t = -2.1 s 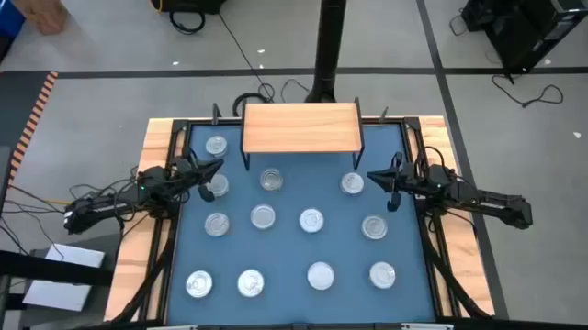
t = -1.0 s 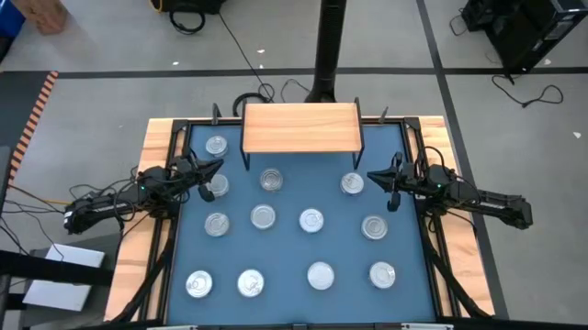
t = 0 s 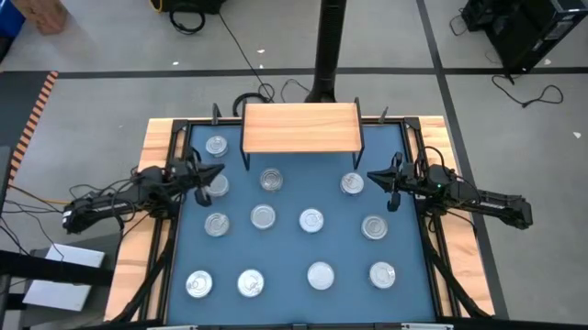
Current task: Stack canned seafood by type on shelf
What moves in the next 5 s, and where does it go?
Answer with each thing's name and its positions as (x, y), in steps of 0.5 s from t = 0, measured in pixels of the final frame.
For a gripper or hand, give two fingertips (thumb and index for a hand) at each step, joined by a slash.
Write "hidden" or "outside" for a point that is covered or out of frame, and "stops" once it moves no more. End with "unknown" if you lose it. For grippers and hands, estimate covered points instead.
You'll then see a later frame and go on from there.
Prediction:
silver seafood can: (263, 216) (263, 216) (263, 216) (263, 216) (263, 216) (263, 213) (264, 213) (267, 222) (269, 233) stops
robot's left gripper: (226, 167)/(226, 167) (237, 165)/(237, 165) (255, 199)/(255, 199) (258, 221)/(257, 223) (264, 231)/(261, 239) (260, 219)/(258, 226) (260, 222)/(260, 223) (268, 231)/(268, 231) (272, 239)/(272, 239) (268, 235)/(268, 235) (270, 227)/(270, 228)

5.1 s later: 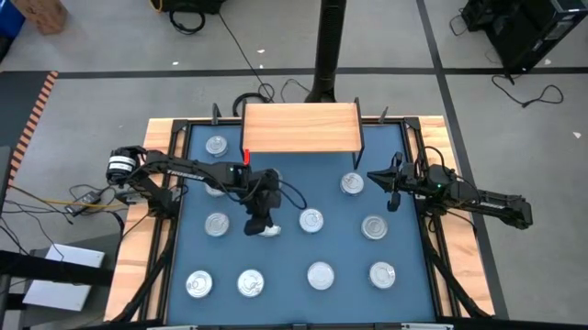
silver seafood can: (268, 228) (269, 229) (269, 229) (269, 230) (269, 230) (268, 228) (267, 225) (271, 218) (291, 192) (309, 163) (321, 141)
robot's left gripper: (272, 225)/(271, 226) (273, 217)/(272, 223) (270, 218)/(267, 233) (270, 216)/(269, 234) (269, 220)/(267, 238) (267, 225)/(265, 234) (265, 217)/(263, 226) (268, 210)/(267, 219) (288, 186)/(287, 196) (305, 143)/(306, 153) (310, 121)/(311, 130)

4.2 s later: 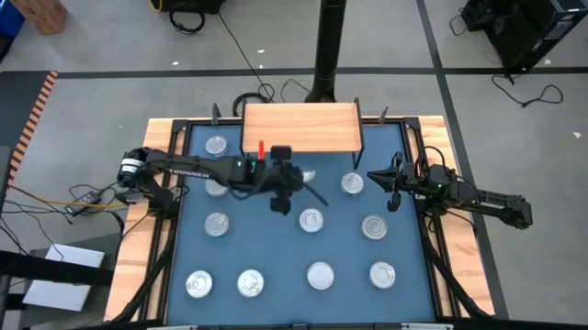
silver seafood can: (302, 177) (314, 154) (326, 132) (333, 116) (334, 118) (335, 119) (337, 117) (338, 113) stops
human hand: outside outside outside (315, 328)/(313, 322) (319, 328)/(322, 317) (320, 328)/(324, 315) (320, 326)/(321, 312) (318, 324)/(312, 312) (315, 324)/(307, 312) outside outside
robot's left gripper: (298, 168)/(298, 178) (306, 131)/(308, 140) (317, 117)/(317, 125) (328, 112)/(327, 120) (329, 114)/(329, 123) (329, 117)/(328, 130) (328, 112)/(327, 126) (329, 106)/(330, 120) (325, 98)/(328, 110) (341, 114)/(341, 114) (325, 133)/(325, 133)

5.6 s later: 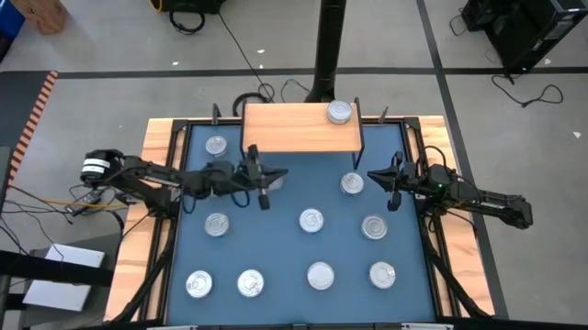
blue-labelled seafood can: (382, 275) (382, 275) (382, 275) (382, 275) (382, 275) (382, 275) (382, 275) (382, 275) (381, 275) (377, 275) (363, 268)
robot's left gripper: (287, 172)/(287, 172) (276, 177)/(276, 177) (277, 184)/(277, 185) (266, 190)/(266, 190) stops
robot's right gripper: (367, 174)/(368, 173) (367, 175)/(368, 173) (369, 173)/(369, 171) (377, 167)/(377, 165) (359, 184)/(359, 184) (345, 219)/(345, 219) (361, 250)/(360, 246) (385, 269)/(384, 263) (381, 266)/(379, 259) (375, 263)/(375, 263) (364, 255)/(364, 255)

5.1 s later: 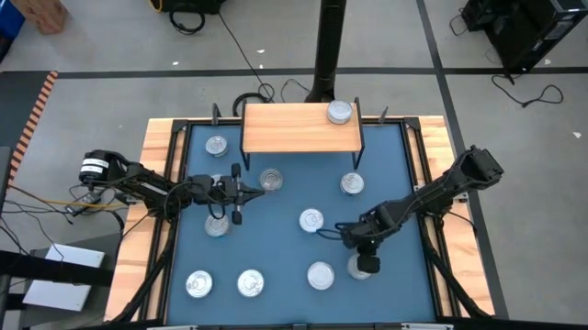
blue-labelled seafood can: (360, 266) (338, 242) (335, 234) (334, 234) (334, 232) (334, 230) (332, 232) (327, 240) (324, 241) stops
robot's right gripper: (360, 253)/(360, 253) (343, 229)/(343, 229) (341, 227)/(342, 223) (337, 245)/(335, 233) (339, 248)/(337, 239) (338, 241)/(338, 241) (336, 240)/(336, 240) (325, 247)/(325, 247) (323, 247)/(323, 247) (323, 241)/(323, 240) (322, 238)/(323, 231)

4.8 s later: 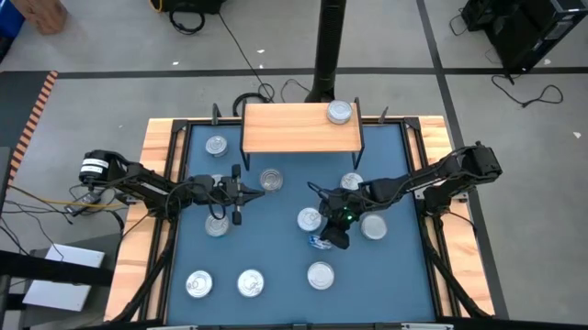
blue-labelled seafood can: (321, 241) (322, 238) (323, 238) (325, 238) (326, 238) (327, 238) (326, 238) (326, 238) (324, 231) (309, 190) (288, 136)
robot's left gripper: (265, 194)/(265, 194) (265, 195)/(265, 195) (272, 200)/(272, 201) (287, 210)/(286, 215) (308, 221)/(307, 236) (319, 225)/(320, 246) (320, 224)/(321, 245) (324, 230)/(325, 250) (323, 233)/(323, 243) (301, 182)/(303, 191) (284, 130)/(287, 138)
robot's right gripper: (322, 241)/(322, 236) (325, 232)/(326, 224) (324, 230)/(325, 222) (340, 218)/(342, 209) stops

